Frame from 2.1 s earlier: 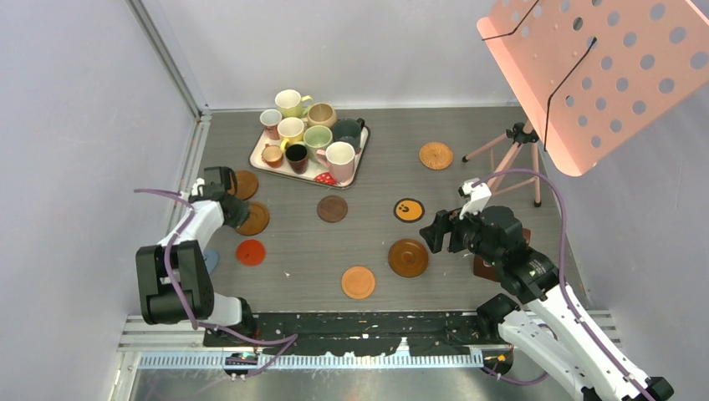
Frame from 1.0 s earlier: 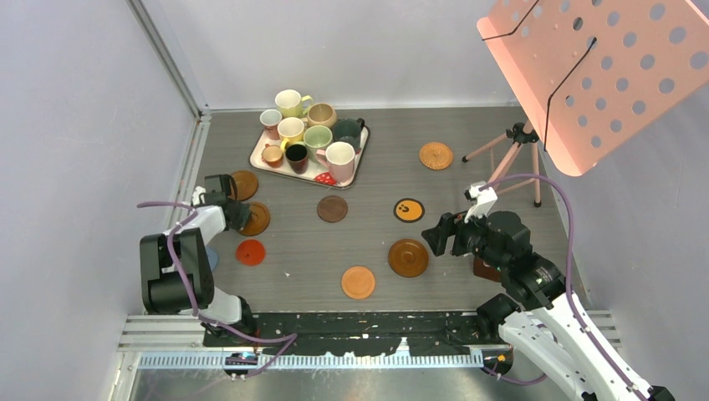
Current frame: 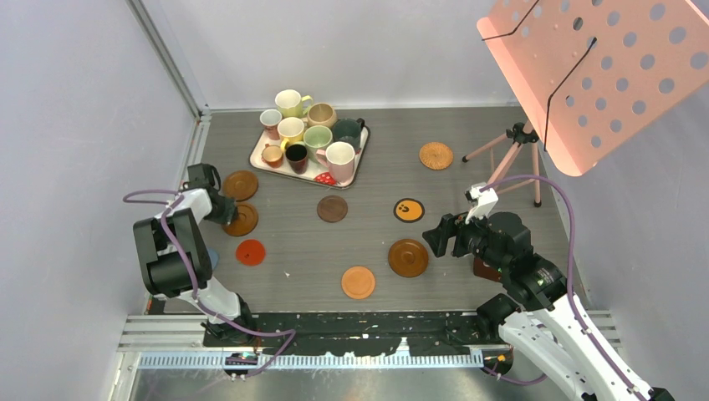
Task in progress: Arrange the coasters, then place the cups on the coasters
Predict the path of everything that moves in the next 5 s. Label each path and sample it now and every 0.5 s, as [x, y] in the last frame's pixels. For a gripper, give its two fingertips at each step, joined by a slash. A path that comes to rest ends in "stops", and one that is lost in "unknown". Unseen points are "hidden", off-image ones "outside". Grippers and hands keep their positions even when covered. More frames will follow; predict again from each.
robot's left gripper: [234, 217]/[234, 217] [228, 222]/[228, 222] [225, 218]/[225, 217] [230, 238]/[235, 226] [238, 254]/[245, 240] [249, 251]/[256, 240] [256, 250]/[263, 240] [271, 248]/[279, 238] [261, 248]/[271, 235] [255, 246]/[265, 233] [266, 243]/[276, 230]

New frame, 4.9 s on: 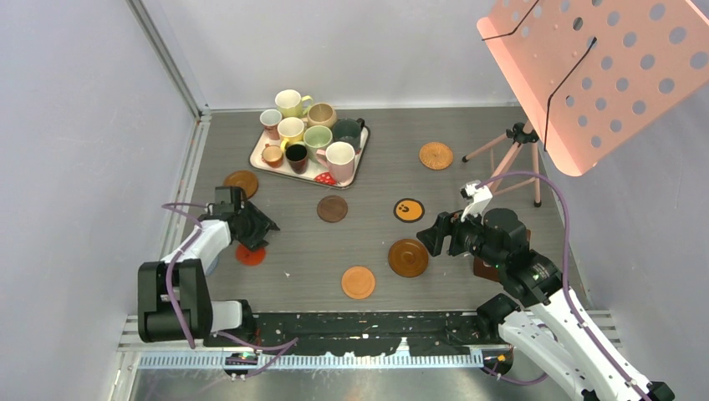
robot's left gripper: [266, 242]/[276, 228] [257, 244]/[267, 230] [230, 248]/[231, 246] [192, 255]/[192, 254] [178, 259]/[178, 259] [186, 265]/[186, 265] [185, 266]/[186, 265] [194, 265]/[195, 265] [196, 266]/[196, 266] [192, 248]/[192, 248] [203, 254]/[203, 253]

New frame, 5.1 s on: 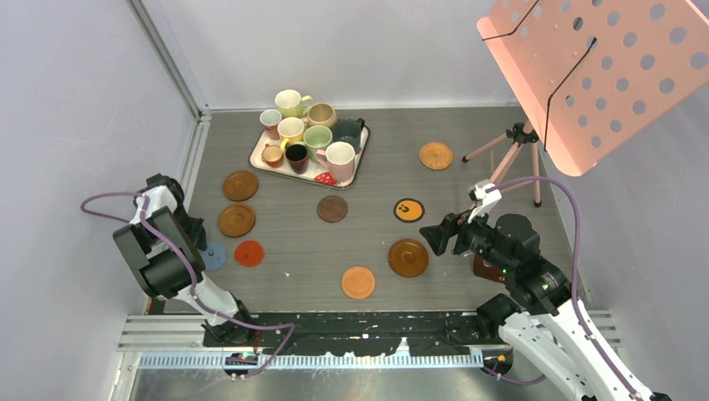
red coaster: [249, 253] [250, 253] [251, 253] [254, 254] [254, 254] [254, 254] [256, 256] [265, 262] [278, 267] [284, 269] [284, 269]
robot's left gripper: [203, 249]/[203, 249] [216, 255]/[216, 255] [233, 256]/[233, 256] [226, 247]/[227, 247] [233, 243]/[233, 242] [233, 244]/[233, 244] [239, 245]/[239, 244] [248, 256]/[248, 256] [265, 257]/[265, 257] [250, 240]/[255, 232] [201, 244]/[206, 223]

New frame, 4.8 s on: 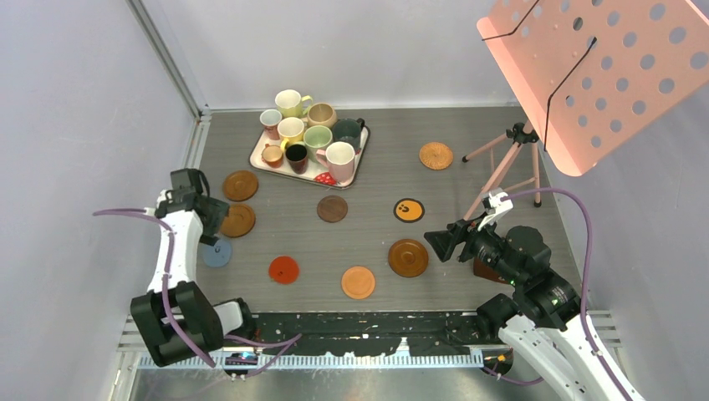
blue coaster: [217, 254] [217, 254] [217, 254] [218, 254] [219, 255] [221, 256] [224, 257] [227, 259] stops
robot's left gripper: [216, 237]/[224, 216] [187, 249]/[191, 233] [198, 246]/[199, 240] [202, 245]/[203, 241] [202, 249]/[203, 246] [210, 246]/[210, 244] [222, 249]/[222, 248] [232, 255]/[232, 254] [236, 255]/[236, 254] [233, 236]/[233, 234] [259, 223]/[263, 219]

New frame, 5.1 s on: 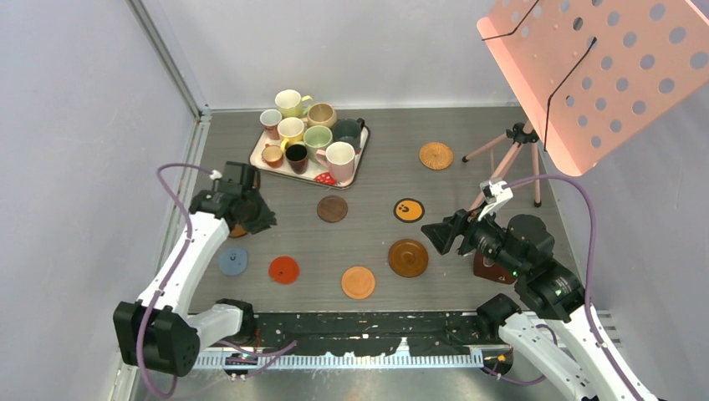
robot's left gripper: [269, 226]/[274, 222] [298, 262]/[301, 261] [297, 267]/[300, 265] [288, 271]/[294, 268] [287, 282]/[293, 280] [286, 278]/[291, 276] [281, 271]/[286, 268] [287, 255]/[294, 251] [335, 212]/[341, 211] [341, 208]/[346, 206] [320, 212]/[323, 210]

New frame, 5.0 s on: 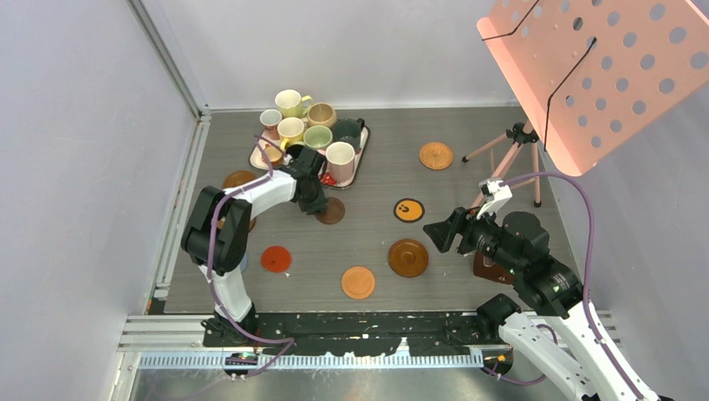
small dark brown coaster: [329, 210] [311, 215] [296, 217] [295, 217] [292, 218] [283, 219] [276, 219] hidden hidden hidden [276, 219]
robot's left gripper: [320, 212]/[323, 210] [300, 213]/[302, 212] [286, 219]/[287, 218] [292, 215]/[294, 214] [316, 213]/[318, 212] [302, 215]/[303, 215] [292, 219]/[293, 218] [297, 214]/[299, 212] [295, 219]/[311, 214] [260, 222]/[293, 220] [230, 229]/[267, 228]
robot's right gripper: [425, 226]/[446, 221] [425, 226]/[447, 220] [426, 226]/[447, 220] [428, 227]/[449, 221] [432, 229]/[454, 223] [432, 229]/[454, 222] [431, 229]/[453, 222] [430, 228]/[451, 223] [417, 231]/[436, 227] [371, 260]/[392, 250] [357, 274]/[375, 264]

